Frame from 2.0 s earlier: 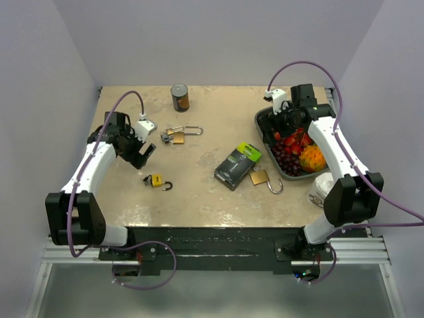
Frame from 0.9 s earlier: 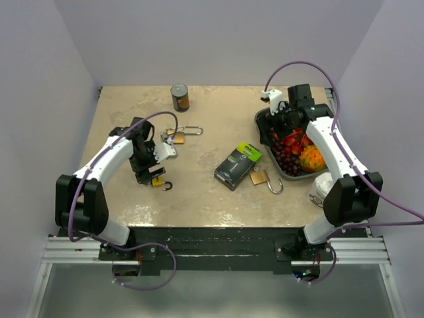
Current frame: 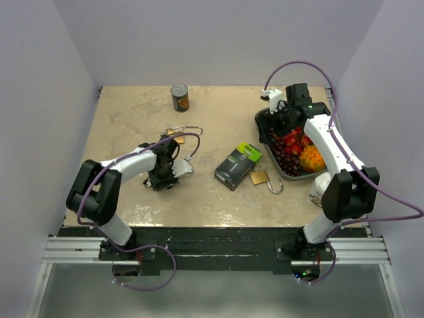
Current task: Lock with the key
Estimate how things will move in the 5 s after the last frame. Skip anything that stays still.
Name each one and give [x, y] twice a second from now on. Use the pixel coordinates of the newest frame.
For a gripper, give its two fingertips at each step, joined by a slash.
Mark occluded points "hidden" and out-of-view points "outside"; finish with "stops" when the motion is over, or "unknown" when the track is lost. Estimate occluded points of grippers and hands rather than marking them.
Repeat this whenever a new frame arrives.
yellow padlock: hidden [170, 164] [183, 122] [192, 105] [193, 101] [195, 95] [195, 93] [198, 100] [207, 119] [214, 140] [217, 153]
small silver keys: [147, 182] [158, 172] [179, 141] [195, 121] hidden hidden hidden hidden hidden hidden hidden
robot's left gripper: [154, 176]/[158, 189] [162, 162]/[169, 170] [174, 128]/[184, 129] [190, 113]/[197, 106] [193, 110]/[198, 101] [195, 102]/[199, 92] [195, 100]/[198, 91] [181, 110]/[187, 92] [147, 115]/[156, 113] [182, 149]/[185, 152] [200, 159]/[200, 159]
robot's right gripper: [261, 141]/[278, 130] [259, 134]/[278, 124] [245, 109]/[264, 102] [203, 110]/[221, 103] [186, 110]/[203, 102] [189, 100]/[200, 96] [190, 97]/[197, 94] [195, 100]/[202, 97] [207, 125]/[211, 117] [222, 148]/[222, 141] [220, 148]/[219, 143]

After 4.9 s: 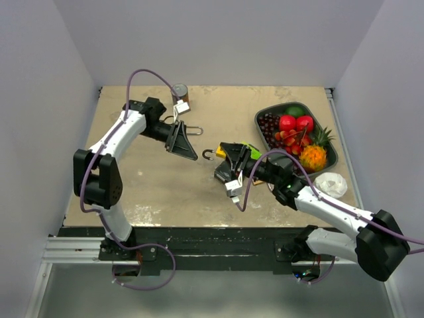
yellow padlock: [217, 152] [216, 154] [214, 155] [213, 156] [208, 145] [206, 137] [205, 139] [205, 142] [206, 144] stops
robot's left gripper: [198, 157]/[197, 157] [204, 161]/[202, 160] [204, 161]/[203, 160] [203, 161]/[203, 161] [196, 146]/[196, 147] [193, 134]/[193, 135] [194, 138]/[194, 139] [193, 142]/[193, 143] [193, 143]/[193, 144] [198, 145]/[198, 146] [202, 144]/[202, 145]
robot's right gripper: [220, 150]/[220, 144] [217, 150]/[217, 145] [215, 152]/[215, 147] [214, 154]/[213, 149] [217, 157]/[218, 133] [215, 159]/[224, 132] [211, 157]/[218, 133] [208, 159]/[212, 138] [206, 151]/[207, 142] stops

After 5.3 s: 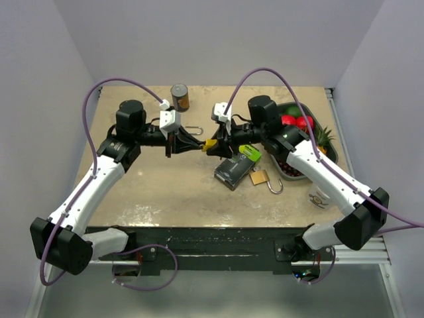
yellow padlock: [209, 145] [210, 148] [210, 145] [206, 139] [201, 136] [201, 140] [200, 140] [190, 123] [181, 116] [179, 119] [183, 126]
small silver keys: hidden hidden hidden hidden [215, 143] [215, 148] [212, 149] [220, 138] [224, 127] [227, 126] [229, 128]
robot's left gripper: [203, 145]/[203, 146] [205, 148]/[205, 149] [204, 145]/[204, 146] [196, 136]/[196, 137] [193, 133]/[193, 134] [193, 139]/[193, 140] [192, 138]/[192, 139] [179, 120]/[179, 121] [173, 113]/[173, 114] [171, 121]/[172, 121] [173, 126]/[173, 127]
robot's right gripper: [205, 153]/[206, 145] [207, 155]/[208, 148] [207, 154]/[208, 147] [210, 152]/[211, 137] [214, 152]/[216, 134] [213, 147]/[213, 137] [212, 143]/[212, 142] [227, 137]/[227, 137] [224, 124]/[224, 124] [228, 123]/[228, 123] [228, 127]/[235, 123]

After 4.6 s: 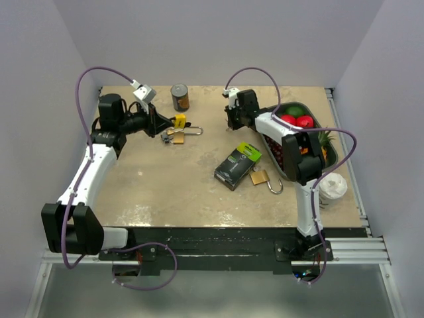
yellow padlock: [179, 121] [185, 128] [190, 136] [197, 148] [199, 158] [200, 160] stops
robot's left gripper: [172, 122]/[172, 122] [173, 130]/[174, 130] [181, 131]/[181, 132] [191, 147]/[190, 147] [192, 154]/[192, 154] [193, 157]/[193, 157] [194, 157]/[193, 158] [194, 157]/[194, 158] [194, 158]/[194, 158] [195, 159]/[195, 159] [197, 160]/[197, 161]
robot's right gripper: [230, 124]/[230, 124] [224, 128]/[234, 122] [219, 130]/[226, 108] [215, 169]/[212, 142] [213, 172]/[210, 149] [212, 168]/[210, 151] [211, 168]/[209, 154] [212, 172]/[209, 156] [210, 169]/[208, 152] [209, 167]/[207, 156] [209, 169]/[208, 159]

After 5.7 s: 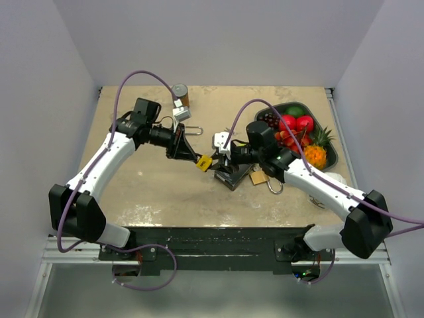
yellow padlock: [203, 162] [195, 152] [195, 144] [195, 140] hidden hidden [192, 137] hidden hidden hidden [218, 135]
robot's left gripper: [198, 159]/[198, 159] [191, 151]/[191, 151] [189, 142]/[189, 142] [189, 139]/[189, 139] [189, 136]/[190, 136] [189, 136]/[190, 136] [188, 137]/[190, 137] [144, 114]/[160, 111] [140, 115]/[157, 111] [141, 120]/[157, 115] [137, 125]/[156, 122]
robot's right gripper: [208, 167]/[208, 159] [212, 158]/[217, 139] [204, 141]/[211, 117] [194, 149]/[194, 127] [193, 147]/[195, 128] [193, 144]/[195, 129] [193, 143]/[194, 131] [202, 126]/[210, 118] [211, 133]/[221, 131] [213, 134]/[222, 133] [210, 133]/[225, 132]

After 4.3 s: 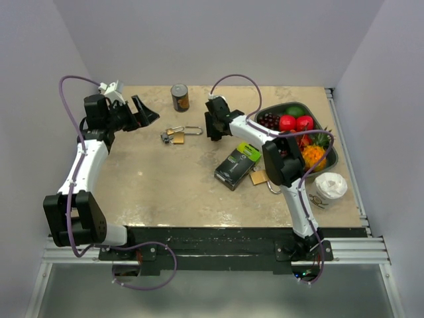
long-shackle brass padlock: [182, 135] [182, 135] [182, 135] [182, 135] [182, 135] [182, 136] [182, 137] [182, 139] [184, 143] [185, 145] hidden
robot's left gripper: [141, 120]/[158, 115] [139, 125]/[157, 120] [148, 123]/[166, 127] [166, 117]/[181, 126] [175, 124]/[184, 130] [176, 132]/[187, 140] [179, 133]/[188, 142] [178, 140]/[185, 150] [175, 139]/[186, 152] [180, 144]/[188, 154] [178, 151]/[188, 158]
robot's right gripper: [211, 134]/[221, 132] [212, 134]/[224, 133] [206, 130]/[222, 128] [200, 110]/[221, 104] [211, 111]/[231, 105] [211, 112]/[231, 106] [211, 112]/[231, 106] stops

